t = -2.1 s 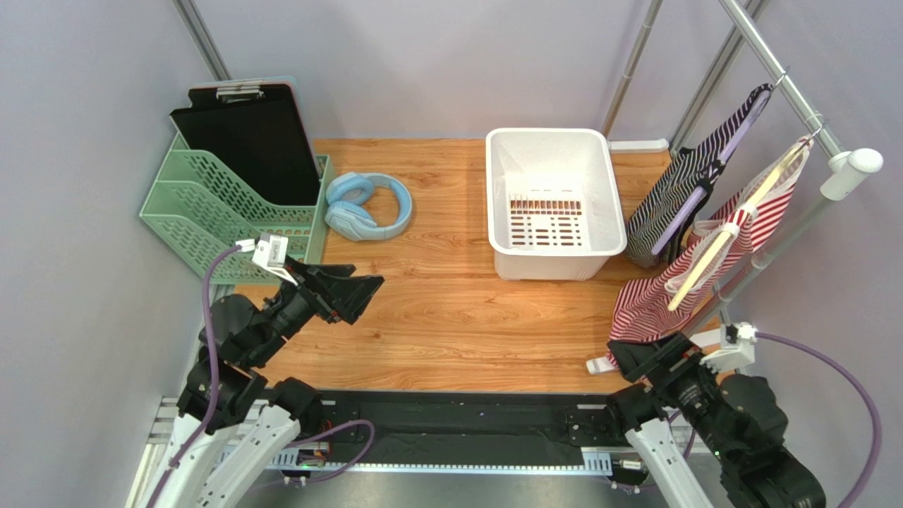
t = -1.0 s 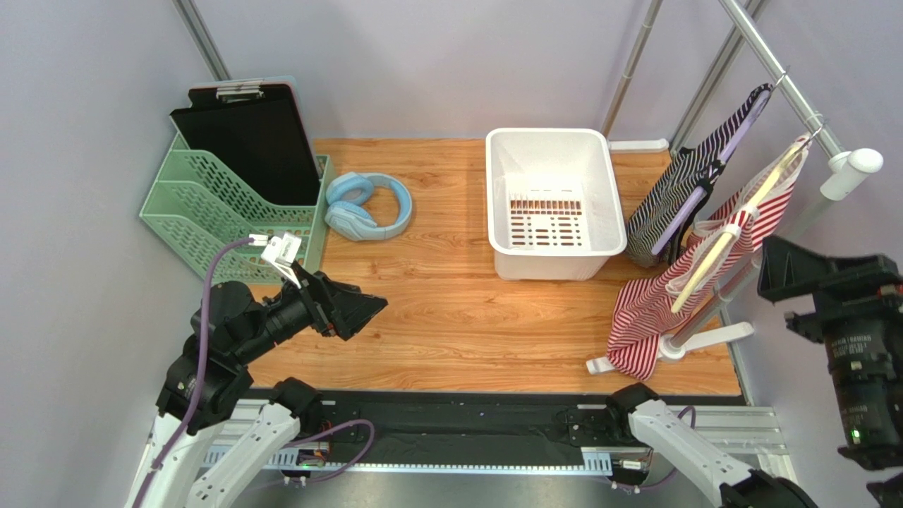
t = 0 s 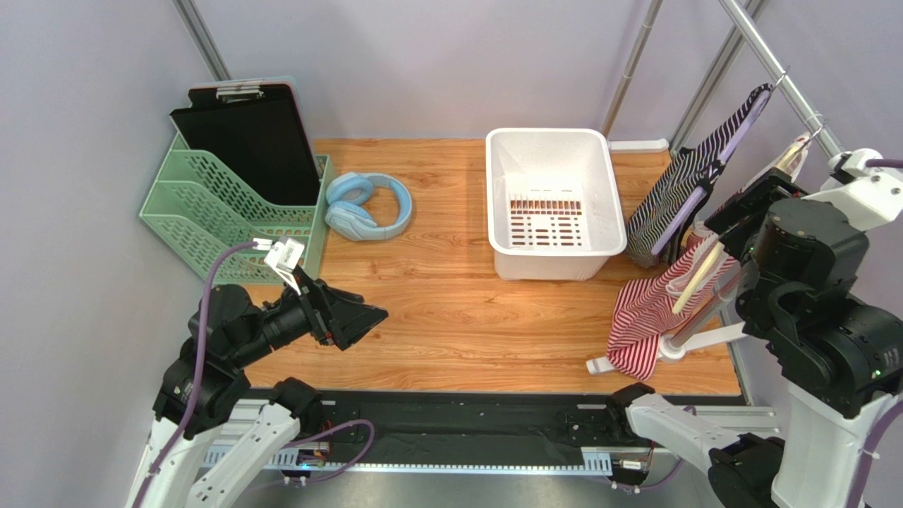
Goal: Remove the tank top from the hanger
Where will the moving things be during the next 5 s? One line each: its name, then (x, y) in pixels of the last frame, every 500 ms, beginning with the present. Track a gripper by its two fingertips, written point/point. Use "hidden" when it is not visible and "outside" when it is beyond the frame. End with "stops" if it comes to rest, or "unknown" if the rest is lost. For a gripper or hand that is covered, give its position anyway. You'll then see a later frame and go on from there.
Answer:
red and white striped tank top: (691, 271) (690, 274) (689, 275) (693, 279) (705, 269) (696, 297) (675, 321) (648, 342) (592, 358) (575, 341) (564, 330)
cream hanger: (738, 224) (738, 224) (742, 226) (763, 236) (786, 237) (781, 278) (746, 316) (697, 346) (613, 375) (567, 317) (556, 296)
purple hanger: (711, 171) (711, 171) (711, 171) (711, 171) (711, 171) (711, 171) (708, 164) (703, 150) (703, 151) (713, 172) (713, 164)
robot's left gripper: (363, 297)/(386, 309) (362, 303)/(384, 314) (358, 305)/(380, 318) (356, 305)/(379, 318) (377, 311)/(397, 320) (409, 314)/(424, 316) (441, 315)/(451, 327) (476, 330)/(483, 354) (487, 332)/(485, 368) (506, 283)/(520, 312) (497, 254)/(518, 277)
robot's right gripper: (733, 197)/(772, 222) (721, 210)/(751, 226) (736, 215)/(742, 218) (773, 227)/(778, 230) (777, 214)/(783, 217) (781, 281)/(787, 284) (754, 318)/(758, 318) (712, 389)/(715, 386) (619, 391)/(621, 387) (572, 326)/(574, 323) (558, 309)/(560, 305)

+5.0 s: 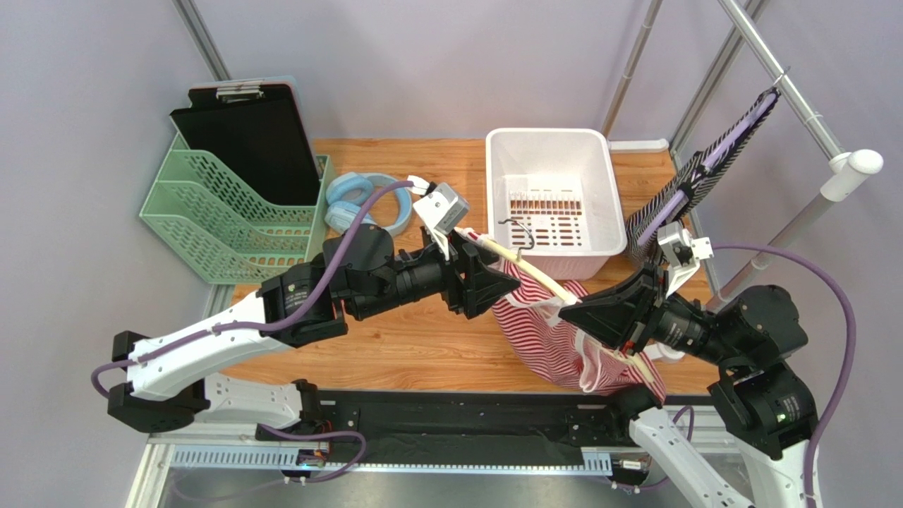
red and white striped tank top: (564, 330) (562, 337) (549, 337) (515, 325) (466, 304) (448, 305) (442, 307) (440, 305) (446, 301) (440, 308) (423, 322)
cream hanger: (556, 296) (556, 301) (540, 290) (502, 258) (457, 223) (444, 222) (430, 231) (416, 238) (410, 253) (398, 256) (424, 243)
robot's left gripper: (498, 256)/(519, 280) (506, 250)/(523, 264) (511, 256)/(511, 256) (466, 217)/(466, 217) (414, 188)/(414, 188) (408, 192)/(408, 192) (393, 210)/(393, 210) (383, 216)/(383, 216) (363, 231)/(363, 231) (328, 235)/(328, 235) (359, 219)/(359, 219)
robot's right gripper: (559, 309)/(560, 305) (556, 318)/(557, 315) (547, 309)/(549, 307) (543, 289)/(564, 273) (537, 259)/(565, 247) (466, 251)/(498, 238) (449, 235)/(460, 233) (460, 229)/(460, 229) (515, 231)/(515, 231) (520, 255)/(520, 255) (460, 278)/(460, 278)

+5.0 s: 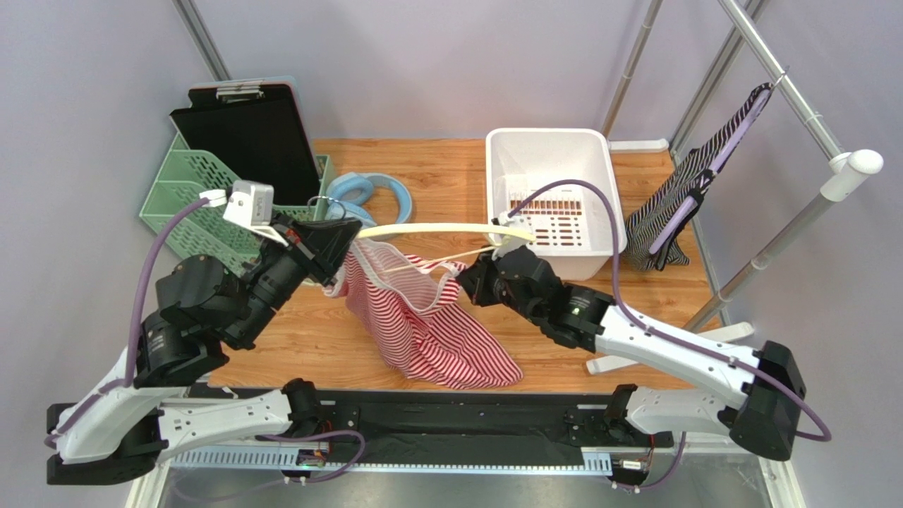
red and white striped tank top: (423, 322) (427, 326) (422, 323) (421, 328) (426, 339) (428, 339) (429, 339) (430, 339) (426, 338) (427, 332) (432, 333)
cream hanger: (423, 243) (445, 246) (424, 241) (408, 269) (418, 326) (431, 336) (436, 338) (443, 343) (440, 323) (440, 308) (452, 312)
robot's left gripper: (359, 219)/(359, 219) (389, 220)/(389, 220) (361, 218)/(361, 218) (359, 234)/(359, 234) (377, 279)/(377, 279) (399, 285)/(399, 285) (399, 289)/(399, 289) (403, 280)/(409, 293) (329, 256)/(357, 286) (359, 280)/(385, 317) (396, 264)/(420, 301)
robot's right gripper: (460, 278)/(460, 278) (436, 286)/(442, 285) (477, 311)/(510, 303) (527, 318)/(551, 293) (474, 335)/(480, 316) (450, 360)/(449, 348) (455, 377)/(454, 372) (462, 382)/(462, 382) (455, 364)/(455, 363) (455, 355)/(455, 355) (472, 364)/(472, 364)

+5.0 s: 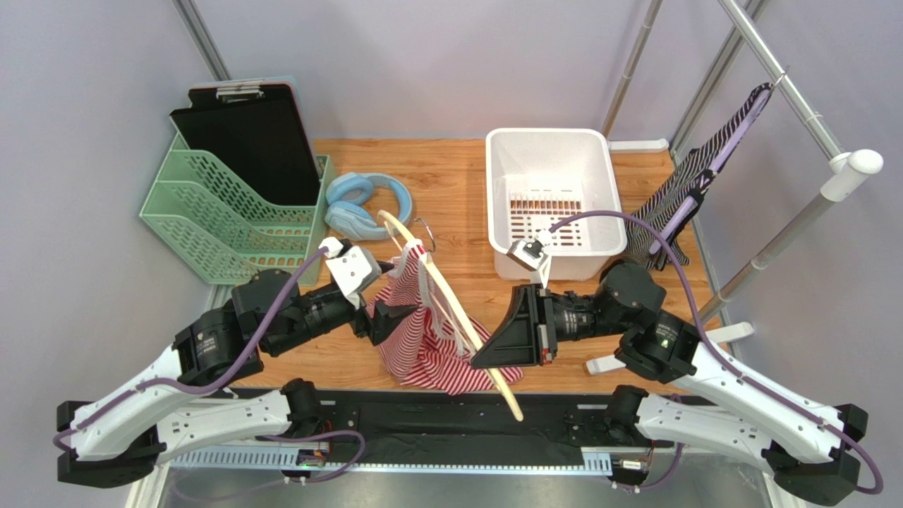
red and white striped tank top: (432, 333) (430, 332) (430, 330) (431, 318) (429, 290) (432, 257) (435, 290) (439, 293) (433, 286) (432, 292) (436, 233)
cream hanger: (451, 312) (456, 315) (464, 315) (486, 324) (534, 346) (616, 329) (625, 316) (626, 310) (619, 310) (618, 310) (628, 310)
robot's left gripper: (395, 267)/(419, 304) (408, 252)/(430, 278) (429, 262)/(431, 264) (414, 238)/(414, 238) (393, 178)/(393, 178) (408, 140)/(408, 140) (426, 268)/(426, 268) (413, 292)/(440, 302) (414, 310)/(442, 318) (430, 312)/(430, 312) (421, 219)/(421, 219)
robot's right gripper: (471, 364)/(471, 364) (477, 368)/(477, 368) (483, 370)/(483, 370) (509, 387)/(509, 387) (576, 430)/(576, 430) (649, 445)/(649, 445) (651, 433)/(650, 433) (643, 421)/(643, 420) (633, 414)/(633, 414) (630, 411)/(630, 411) (639, 415)/(639, 414)

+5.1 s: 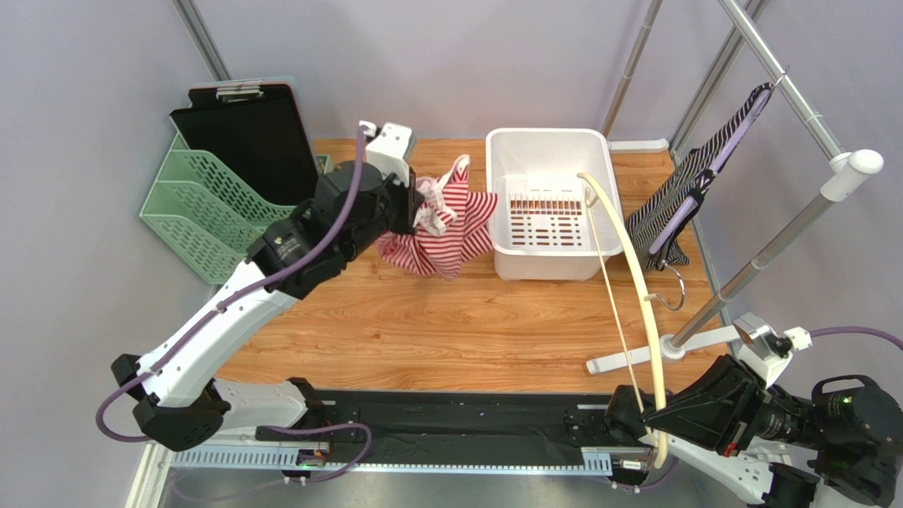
red and white striped tank top: (437, 220) (506, 151) (540, 189) (521, 212) stops
cream hanger: (631, 310) (669, 301) (674, 295) (650, 289) (589, 261) (495, 212) (504, 140) (567, 80) (600, 45) (635, 28) (655, 29)
robot's left gripper: (421, 196)/(421, 196) (496, 101)/(496, 101) (547, 170)/(547, 170) (506, 168)/(540, 179) (435, 181)/(468, 203) (351, 277)/(377, 308) (323, 292)/(353, 322) (312, 297)/(344, 326) (303, 297)/(338, 325) (309, 292)/(345, 320) (318, 287)/(354, 315)
robot's right gripper: (644, 416)/(644, 416) (672, 418)/(672, 418) (675, 412)/(675, 412) (650, 400)/(650, 400) (584, 359)/(584, 358) (454, 258)/(454, 258) (451, 156)/(451, 157) (499, 79)/(499, 79) (524, 24)/(524, 24) (572, 2)/(572, 2) outside

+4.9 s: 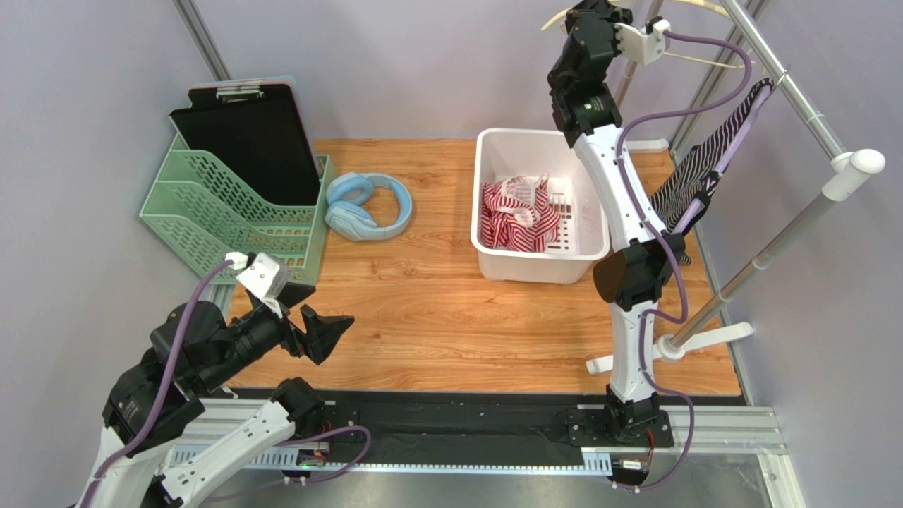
cream hanger: (655, 25) (657, 43) (662, 50) (672, 49) (670, 48) (669, 48) (673, 50) (677, 51) (669, 52) (668, 53) (660, 59)
robot's left gripper: (317, 288)/(353, 316) (320, 287)/(356, 315) (320, 288)/(355, 316) (316, 301)/(347, 330) (318, 320)/(341, 349) (326, 323)/(350, 349) (349, 321)/(372, 343) (352, 322)/(374, 341) (361, 320)/(384, 336) stops
robot's right gripper: outside (608, 4)/(608, 4) (602, 3)/(603, 23) (606, 29)/(620, 77) (524, 102)/(572, 120) (527, 185)/(584, 179) (661, 173)/(726, 195) (683, 140)/(735, 172) (707, 140)/(746, 171) (707, 154)/(714, 160) (721, 142)/(726, 146)

